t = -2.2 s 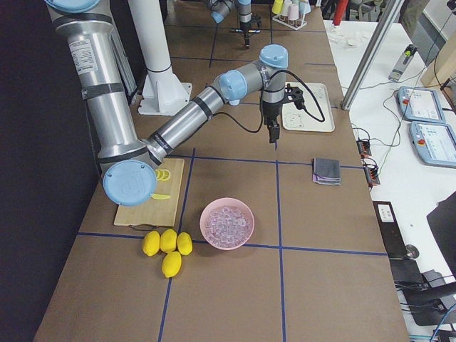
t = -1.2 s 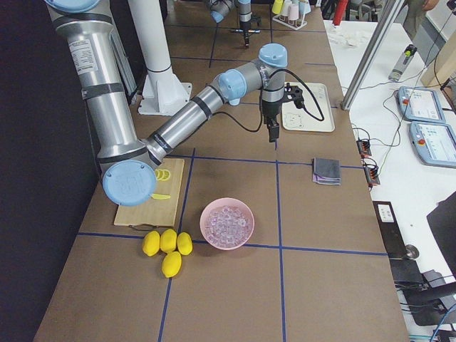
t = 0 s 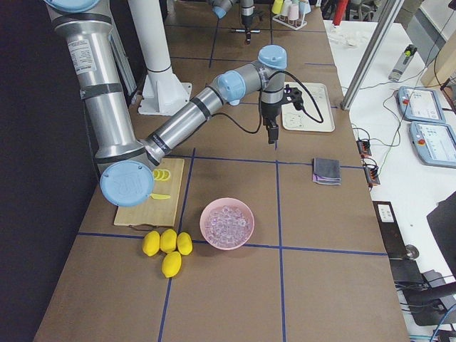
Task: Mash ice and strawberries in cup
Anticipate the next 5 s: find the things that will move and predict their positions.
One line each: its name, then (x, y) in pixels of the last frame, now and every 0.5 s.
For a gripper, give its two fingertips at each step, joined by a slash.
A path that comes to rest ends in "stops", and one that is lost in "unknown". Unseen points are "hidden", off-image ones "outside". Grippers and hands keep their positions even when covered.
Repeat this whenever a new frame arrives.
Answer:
red strawberry: (248, 42) (248, 51) (242, 62) (236, 74) (231, 85) hidden hidden hidden hidden hidden hidden
robot's left gripper: (250, 40)/(251, 42) (247, 50)/(248, 53) (237, 67)/(238, 70) (233, 78)/(233, 82) (230, 85)/(230, 88) (231, 87)/(231, 90) (231, 85)/(231, 91) (234, 80)/(235, 88) (242, 56)/(242, 66) (255, 33)/(253, 43) (257, 13)/(254, 22)
robot's right gripper: (265, 133)/(270, 151) (259, 152)/(265, 172) (256, 157)/(262, 177) (256, 157)/(262, 177) (256, 157)/(262, 177) (256, 157)/(262, 177) (256, 157)/(262, 177) (256, 158)/(262, 177) (258, 168)/(263, 190) (259, 204)/(265, 229) (258, 214)/(261, 240)

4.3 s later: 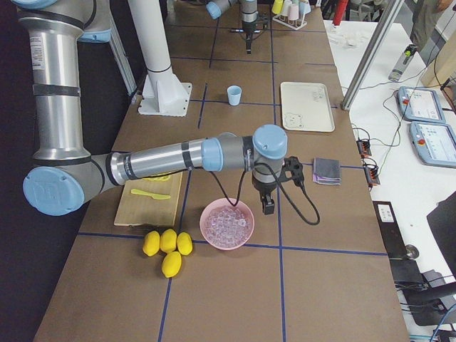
robot's left gripper: (250, 42)/(249, 52) (258, 19)/(255, 29) (255, 11)/(253, 19) (257, 18)/(256, 26) (256, 20)/(256, 28) (256, 21)/(257, 29) (254, 23)/(255, 31) (253, 26)/(254, 33) stops
robot's right gripper: (260, 191)/(266, 215) (257, 212)/(261, 238) stops

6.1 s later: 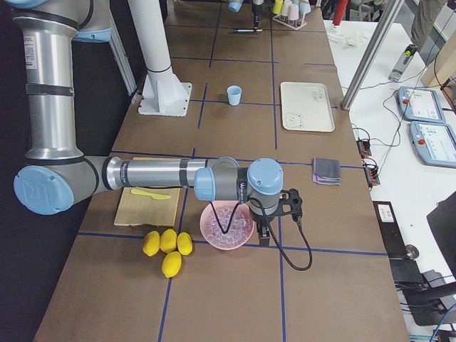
metal muddler with black tip: (247, 30) (254, 26) (260, 22) (266, 18) (264, 24) (262, 30) (254, 38) (244, 45) (239, 53) (239, 61) (239, 67)
robot's left gripper: (254, 29)/(254, 31) (260, 26)/(259, 28) (267, 20)/(267, 22) (275, 15)/(274, 17) (275, 9)/(274, 11) (270, 24)/(268, 26) (266, 31)/(264, 32) (250, 41)/(248, 43) (244, 40)/(241, 42) (241, 52)/(237, 54) (245, 59)/(241, 61)
robot's right gripper: (260, 214)/(263, 240) (260, 214)/(262, 240) (260, 213)/(262, 239) (260, 212)/(262, 238) (260, 209)/(263, 235) (261, 203)/(265, 229) stops

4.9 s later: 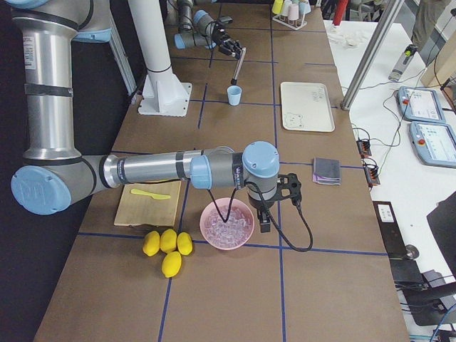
metal muddler with black tip: (239, 66) (240, 67) (241, 69) (241, 70) (241, 73) (241, 75) (241, 77) (241, 79) (241, 77) (246, 68) (258, 52)
robot's left gripper: (242, 58)/(239, 59) (247, 62)/(243, 63) (246, 61)/(242, 61) (246, 61)/(242, 62) (245, 63)/(241, 64) (244, 66)/(241, 67) (244, 68)/(241, 69) (244, 71)/(241, 72) (245, 70)/(241, 71) (246, 62)/(243, 62) (261, 47)/(258, 47)

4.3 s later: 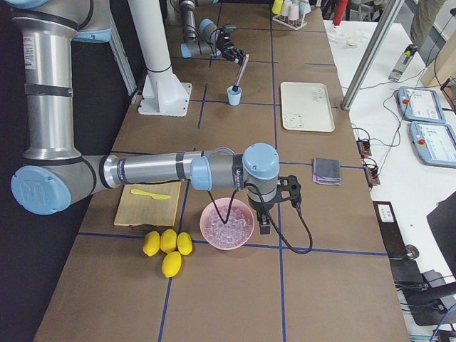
metal muddler with black tip: (241, 73) (253, 58) (266, 43) (274, 30) (264, 27) (254, 23) (247, 20) (247, 21) (248, 23) (249, 25) (251, 26)
robot's left gripper: (245, 65)/(241, 66) (254, 52)/(250, 53) (273, 38)/(270, 39) (284, 23)/(282, 24) (274, 20)/(273, 22) (260, 19)/(260, 21) (253, 20)/(252, 23) (251, 21)/(250, 23) (253, 23)/(252, 25) (255, 25)/(255, 27) (257, 26)/(257, 28)

